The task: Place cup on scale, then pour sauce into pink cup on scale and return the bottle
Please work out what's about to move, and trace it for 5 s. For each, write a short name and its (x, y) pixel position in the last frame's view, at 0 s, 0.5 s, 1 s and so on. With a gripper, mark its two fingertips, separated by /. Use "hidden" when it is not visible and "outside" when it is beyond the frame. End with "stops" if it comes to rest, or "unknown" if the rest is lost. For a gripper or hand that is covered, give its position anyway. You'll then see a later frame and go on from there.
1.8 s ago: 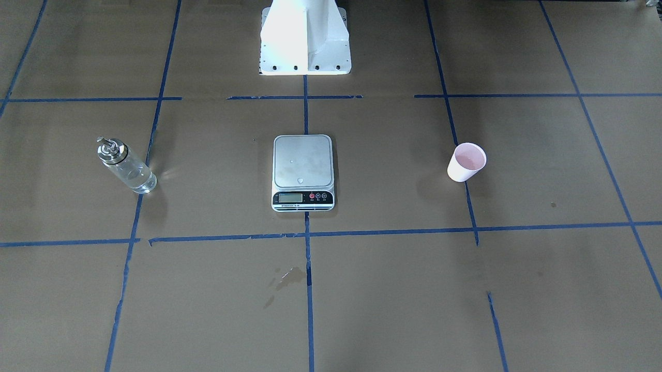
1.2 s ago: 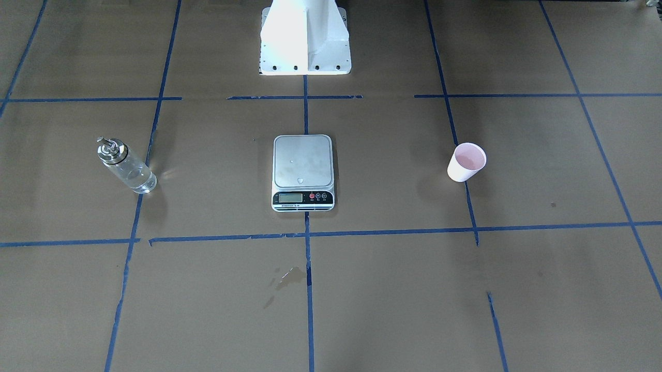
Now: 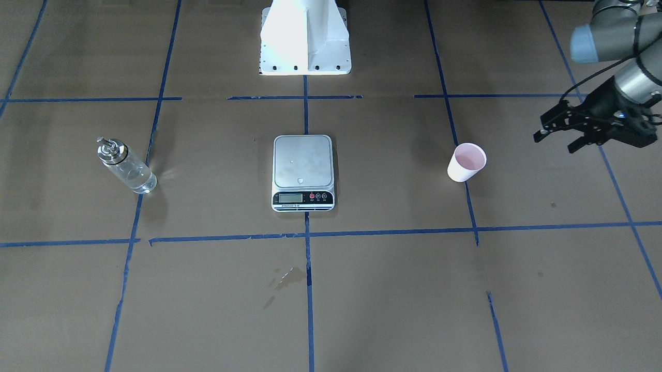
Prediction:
pink cup: (467, 162) (467, 162) (467, 162) (463, 160) (458, 156) (409, 155) (355, 155) (301, 154) stops
robot's left gripper: (570, 150)/(538, 140) (512, 152)/(480, 147) (503, 156)/(474, 153) (489, 159)/(472, 157) (473, 158)/(472, 158) (420, 156)/(419, 156) (333, 150)/(332, 150) (312, 150)/(311, 150) (315, 149)/(314, 149) (317, 150)/(315, 150) (321, 148)/(312, 149)

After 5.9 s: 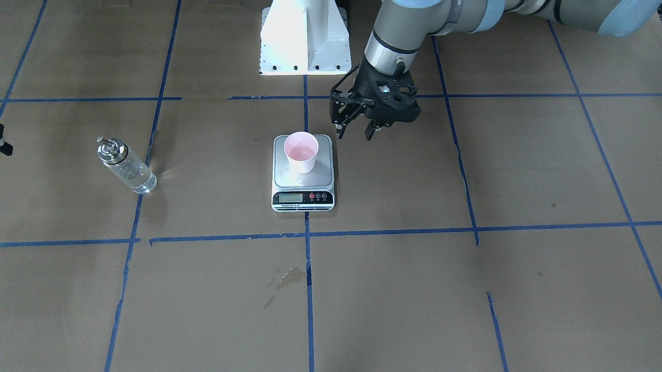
robot's left gripper: (367, 139)/(342, 138) (420, 155)/(392, 153) (459, 170)/(429, 167) (508, 186)/(474, 181) (536, 200)/(501, 193) (539, 200)/(505, 192) (539, 199)/(504, 191) (538, 199)/(502, 190) (540, 199)/(498, 189) stops
robot's right gripper: (19, 158)/outside (84, 126)/(47, 140) (132, 115)/(96, 124) (158, 128)/(122, 132) (155, 136)/(117, 139) (160, 142)/(122, 145) (163, 147)/(126, 151) (166, 153)/(128, 157) (165, 168)/(127, 170) (164, 171)/(126, 175) (158, 181)/(120, 183)

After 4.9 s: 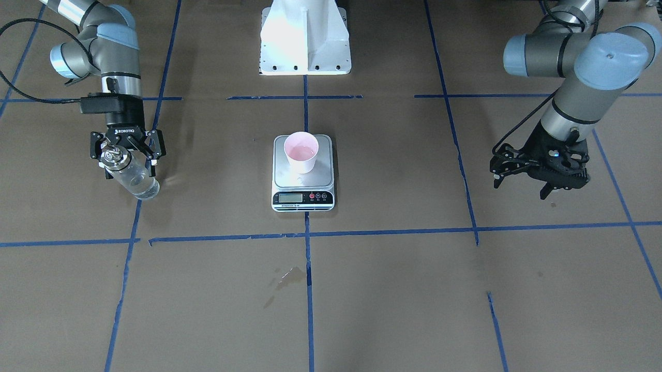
clear glass bottle with metal spout: (131, 173) (131, 173) (131, 173) (132, 170) (136, 162) (153, 155) (175, 149) (204, 149) (212, 146) (220, 144) (223, 143)
robot's right gripper: (157, 179)/(119, 182) (164, 187)/(126, 190) (164, 189)/(127, 192) (160, 192)/(134, 196) (164, 185)/(135, 189) (181, 175)/(149, 176) (209, 176)/(177, 174) (215, 175)/(185, 171) (215, 170)/(190, 165) (219, 163)/(199, 157) (218, 166)/(203, 160)

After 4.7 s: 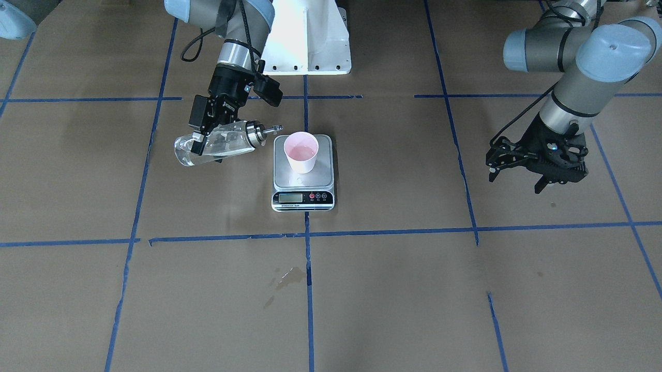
clear glass bottle with metal spout: (222, 143) (223, 144) (223, 145) (224, 146) (224, 145) (225, 143) (226, 140) (226, 136) (201, 135) (171, 135) (152, 138)
robot's right gripper: (219, 163)/(201, 157) (217, 167)/(204, 161) (213, 168)/(206, 160) (213, 165)/(210, 157) (213, 165)/(211, 156) (212, 165)/(210, 156) (211, 165)/(202, 155) (227, 161)/(204, 152) (225, 159)/(195, 153) (186, 157)/(156, 153) (174, 165)/(147, 163)

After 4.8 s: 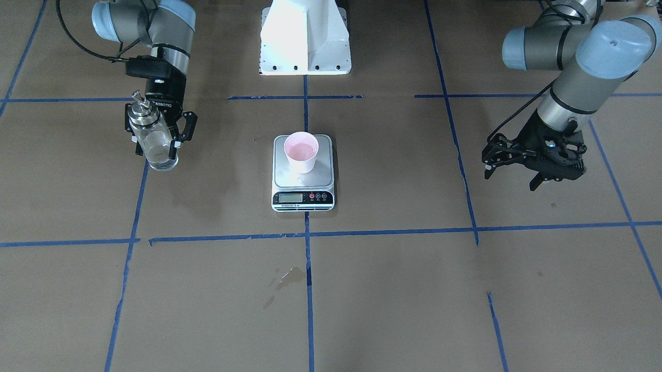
clear glass bottle with metal spout: (153, 134) (151, 143) (149, 147) (147, 150) (145, 152) (143, 153) stops
robot's right gripper: (175, 163)/(146, 160) (175, 169)/(148, 167) (172, 171)/(146, 169) (171, 172)/(146, 170) (166, 176)/(141, 174) (165, 177)/(140, 174) (165, 179)/(140, 176) (168, 178)/(139, 175) (171, 175)/(135, 171) (173, 161)/(137, 159) (166, 146)/(129, 144)

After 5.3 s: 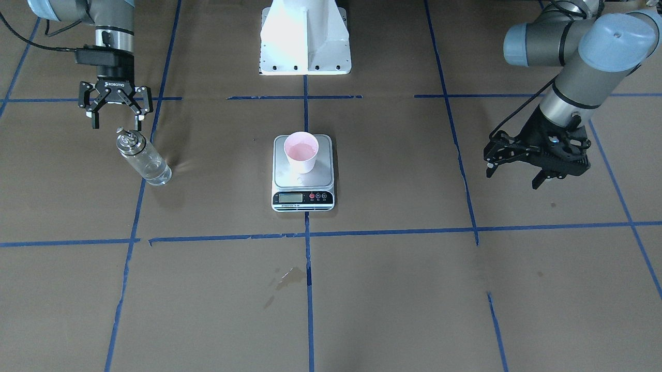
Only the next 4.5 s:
robot's left gripper: (532, 186)/(490, 175) (532, 187)/(490, 176) (533, 187)/(491, 177) (533, 187)/(491, 176) (561, 191)/(519, 177) (649, 199)/(604, 184) outside outside outside outside
robot's right gripper: (144, 136)/(106, 134) (116, 137)/(77, 135) (93, 156)/(51, 155) (70, 190)/(24, 191) (27, 218)/outside outside outside outside outside outside

